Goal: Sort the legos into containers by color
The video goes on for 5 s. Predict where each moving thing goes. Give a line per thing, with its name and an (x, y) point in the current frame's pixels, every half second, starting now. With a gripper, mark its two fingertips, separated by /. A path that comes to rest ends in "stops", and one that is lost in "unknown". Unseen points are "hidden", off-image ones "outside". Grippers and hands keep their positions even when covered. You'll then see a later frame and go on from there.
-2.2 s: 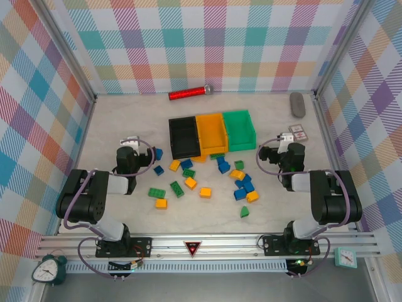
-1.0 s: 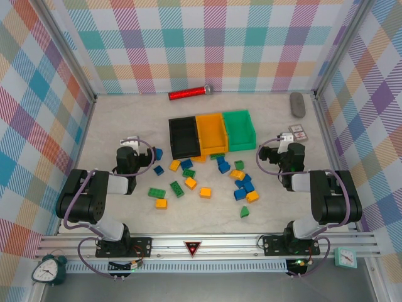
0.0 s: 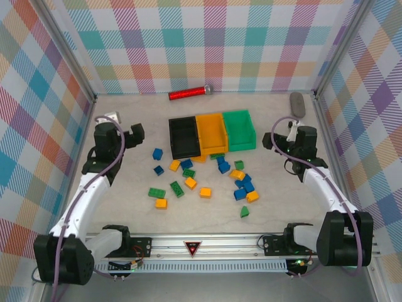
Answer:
robot's left gripper: (113, 132)/(136, 127) (114, 164)/(137, 156) (115, 172)/(138, 163) stops
robot's right gripper: (267, 136)/(286, 141) (248, 167)/(265, 173) (246, 185)/(263, 189) (245, 189)/(260, 190) (244, 189)/(257, 189) (246, 187)/(252, 187) (244, 161)/(251, 161) (236, 125)/(243, 126) (230, 123)/(246, 124) (236, 141)/(253, 141) (242, 160)/(259, 160)

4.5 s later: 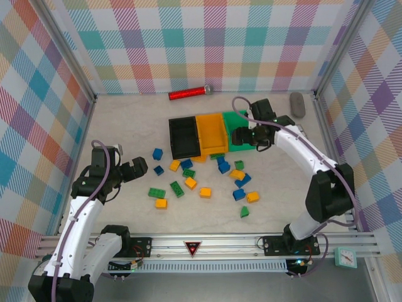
blue square brick: (239, 194) (239, 194) (239, 194) (239, 194) (239, 194) (239, 194) hidden hidden hidden (234, 128) (232, 126)
robot's left gripper: (120, 173)/(142, 165) (118, 173)/(139, 164) (124, 177)/(145, 167) (139, 175)/(156, 167) (142, 177)/(158, 170) (141, 181)/(157, 174) (139, 183)/(156, 175) (140, 186)/(156, 179) stops
robot's right gripper: (236, 140)/(253, 140) (242, 159)/(259, 159) (243, 170)/(259, 171) (240, 174)/(255, 175) (236, 190)/(251, 189) (232, 197)/(246, 195) (234, 195)/(242, 193) (232, 161)/(241, 160) (238, 131)/(246, 132) (236, 131)/(248, 132) (241, 152)/(254, 154)

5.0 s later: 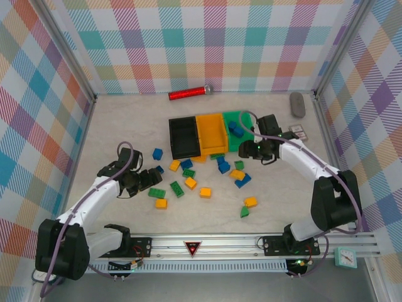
small blue brick: (159, 171) (159, 171) (159, 171) (159, 169) (160, 166) hidden hidden (234, 139) stops
robot's left gripper: (142, 188)/(158, 180) (145, 180)/(159, 173) (151, 175)/(164, 168) (158, 170)/(163, 168) (159, 160)/(164, 159) (203, 124)/(208, 123) (232, 123)/(240, 121) (219, 130)/(233, 128) (185, 137)/(199, 135) (154, 151)/(169, 147) (145, 158)/(159, 153)
robot's right gripper: (242, 153)/(254, 154) (247, 172)/(259, 173) (247, 174)/(259, 176) (247, 173)/(259, 174) (247, 173)/(260, 174) stops

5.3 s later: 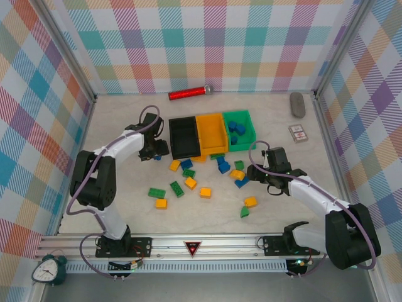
blue square brick: (158, 154) (158, 154) (158, 155) hidden hidden hidden hidden hidden (239, 135) stops
robot's left gripper: (149, 156)/(163, 153) (151, 155)/(163, 152) (154, 155)/(160, 154) (153, 148)/(159, 146) (183, 132)/(189, 131) (216, 124)/(222, 124) (229, 125)/(241, 125) (209, 139)/(221, 139) (186, 166)/(199, 166) stops
robot's right gripper: (250, 172)/(262, 174) (250, 172)/(263, 174) (250, 172)/(263, 174) (250, 172)/(263, 174) (250, 172)/(263, 174) (250, 172)/(263, 174) (250, 172)/(263, 174) (248, 175)/(260, 177) (239, 174)/(251, 174) (234, 175)/(246, 175) (236, 179)/(250, 180)

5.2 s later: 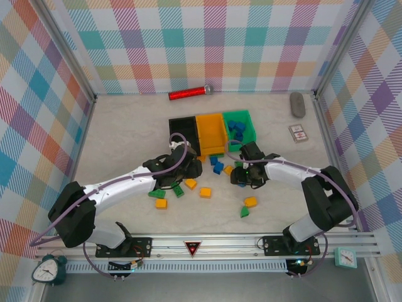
long blue brick: (242, 180) hidden hidden hidden (246, 132) hidden hidden hidden hidden hidden hidden
robot's left gripper: (185, 167)/(198, 166) (183, 168)/(196, 167) (183, 169)/(196, 168) (182, 174)/(195, 173) (179, 174)/(193, 173) stops
robot's right gripper: (234, 181)/(246, 181) (238, 180)/(245, 180) (244, 153)/(251, 154) (238, 130)/(245, 131) (239, 134)/(250, 135) (233, 158)/(245, 158) (222, 167)/(234, 166) (213, 167)/(224, 164) (213, 171)/(224, 167) (214, 171)/(223, 168) (216, 163)/(226, 160)

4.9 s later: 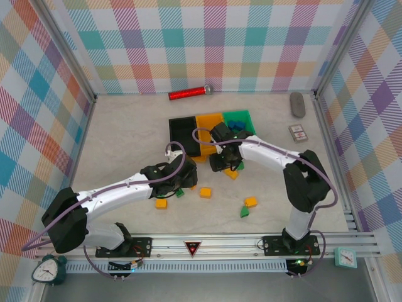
robot's left gripper: (178, 177)/(192, 176) (178, 177)/(192, 176) (174, 179)/(188, 178) (175, 180)/(188, 179) (179, 173)/(193, 172) (181, 169)/(194, 167) (178, 168)/(190, 164) (183, 167)/(195, 163) (182, 167)/(194, 163) (183, 167)/(192, 164) (187, 164)/(197, 161)
robot's right gripper: (216, 167)/(225, 164) (233, 139)/(243, 138) (234, 122)/(245, 124) (234, 138)/(246, 139) (244, 165)/(256, 165) (245, 170)/(258, 171) (245, 172)/(258, 173) stops

